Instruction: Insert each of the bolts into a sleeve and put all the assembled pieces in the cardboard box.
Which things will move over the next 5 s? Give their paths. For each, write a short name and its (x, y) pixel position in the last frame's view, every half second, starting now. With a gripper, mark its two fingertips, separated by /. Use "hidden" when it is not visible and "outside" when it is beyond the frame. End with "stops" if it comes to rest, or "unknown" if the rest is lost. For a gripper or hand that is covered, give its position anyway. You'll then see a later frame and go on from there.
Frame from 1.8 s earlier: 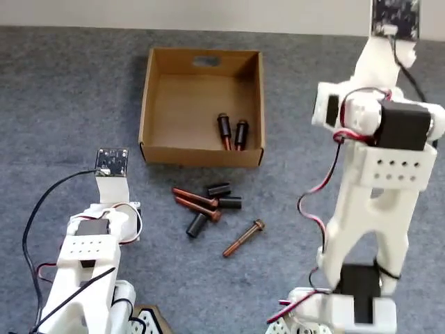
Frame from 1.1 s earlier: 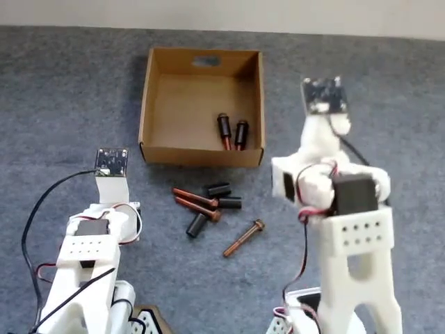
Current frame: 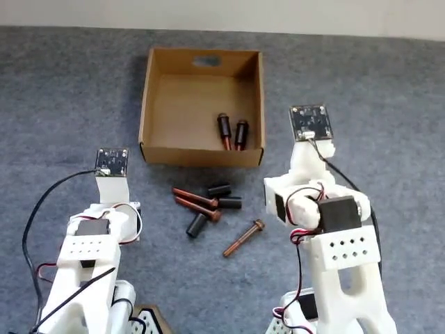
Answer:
right gripper: (291, 200)/(311, 198) (285, 211)/(305, 205) (259, 222)/(277, 213) (219, 232)/(235, 220) (197, 233)/(213, 220) (191, 230)/(206, 217) (190, 230)/(205, 218) (191, 231)/(206, 219) (192, 231)/(207, 219) (204, 236)/(218, 224) (194, 231)/(208, 221)

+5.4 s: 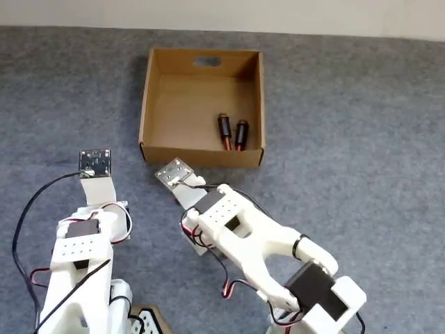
copper bolt: hidden (244, 238) (244, 238) (244, 238) (244, 238) (244, 238) hidden (161, 217) hidden hidden (138, 223)
left gripper: (107, 237)/(117, 236) (107, 237)/(117, 236) (108, 237)/(118, 237) (171, 219)/(186, 232) (203, 225)/(217, 239) (234, 230)/(247, 245) (234, 227)/(241, 235) (160, 209)/(168, 212) (132, 226)/(140, 229) (133, 226)/(140, 229) (135, 219)/(143, 221)
right gripper: (196, 230)/(207, 221) (242, 205)/(254, 199) (317, 231)/(330, 235) (314, 237)/(327, 240) (314, 238)/(327, 241) stops

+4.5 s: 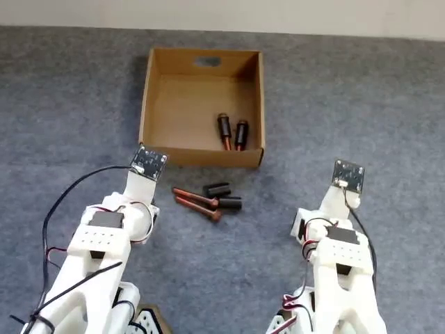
black sleeve: hidden hidden hidden hidden (244, 151) (241, 151) (235, 152) stops
copper bolt: hidden (138, 223) (136, 225) hidden (117, 114) (154, 111) (217, 106) (230, 102) (231, 102) (222, 104) (228, 104)
left gripper: (133, 226)/(140, 229) (135, 219)/(143, 221) (135, 215)/(142, 218) (124, 193)/(132, 196) (113, 137)/(124, 138) (148, 106)/(161, 108) (210, 101)/(223, 104) (224, 97)/(236, 99) (224, 97)/(237, 99) (216, 99)/(229, 101) (221, 99)/(234, 101)
right gripper: (313, 239)/(326, 242) (312, 240)/(326, 244) (313, 240)/(326, 243) (295, 209)/(309, 210) (254, 168)/(271, 165) (232, 153)/(249, 150) (227, 152)/(243, 149) (227, 145)/(243, 141) (227, 148)/(243, 145) stops

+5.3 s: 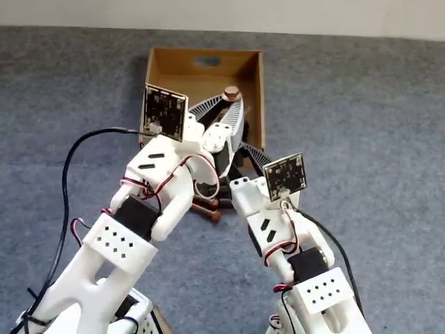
black sleeve: (236, 152) (238, 153) hidden hidden hidden (232, 159) (237, 139) (236, 114) hidden hidden (218, 127)
copper bolt: (232, 104) (233, 104) (241, 113) (238, 128) (235, 143) (232, 158) (237, 140) (236, 118) (215, 116) (207, 128) (216, 131)
left gripper: (225, 99)/(238, 101) (227, 99)/(239, 101) (235, 106)/(248, 109) (218, 125)/(236, 128) (200, 144)/(225, 148) (183, 164)/(213, 167) (142, 201)/(165, 204) (110, 231)/(127, 235) stops
right gripper: (228, 149)/(244, 145) (229, 150)/(245, 146) (234, 149)/(250, 146) (230, 151)/(248, 148) (226, 154)/(245, 150) (222, 156)/(242, 152) (228, 140)/(247, 136) (228, 117)/(245, 115) (209, 111)/(223, 109) (201, 124)/(214, 122) (209, 125)/(224, 124)

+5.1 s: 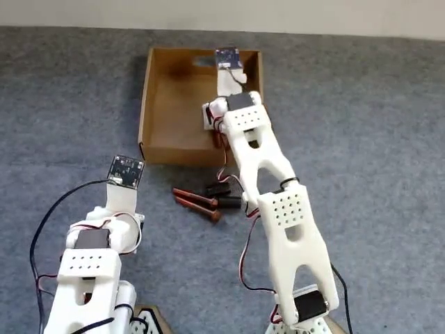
right gripper: (211, 125)/(227, 124) (217, 114)/(238, 112) (230, 105)/(253, 103) (230, 155)/(251, 151) (225, 196)/(243, 188) (225, 203)/(239, 191) (225, 211)/(235, 194) (238, 209)/(247, 196) (248, 212)/(256, 202) (252, 220)/(261, 210) (267, 216)/(278, 209)

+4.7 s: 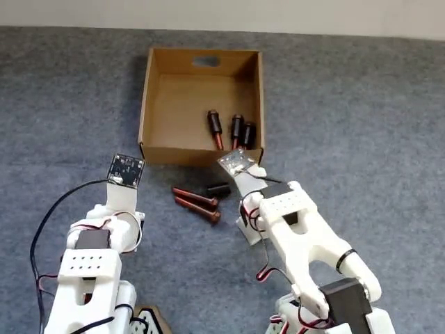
left gripper: (110, 233)/(127, 237) (110, 233)/(127, 237) (130, 215)/(143, 226) (162, 205)/(173, 219) (179, 202)/(188, 215) (193, 205)/(199, 215) (179, 214)/(184, 222) (152, 226)/(158, 231) (149, 229)/(155, 234) (151, 221)/(157, 226) (144, 183)/(152, 188)
right gripper: (252, 220)/(262, 211) (276, 213)/(289, 207) (279, 228)/(292, 225) (283, 229)/(296, 227) (287, 231)/(300, 229) (290, 232)/(303, 231) (291, 233)/(305, 232) (291, 233)/(305, 232) (291, 233)/(305, 231) (284, 224)/(298, 222) (244, 186)/(261, 182)

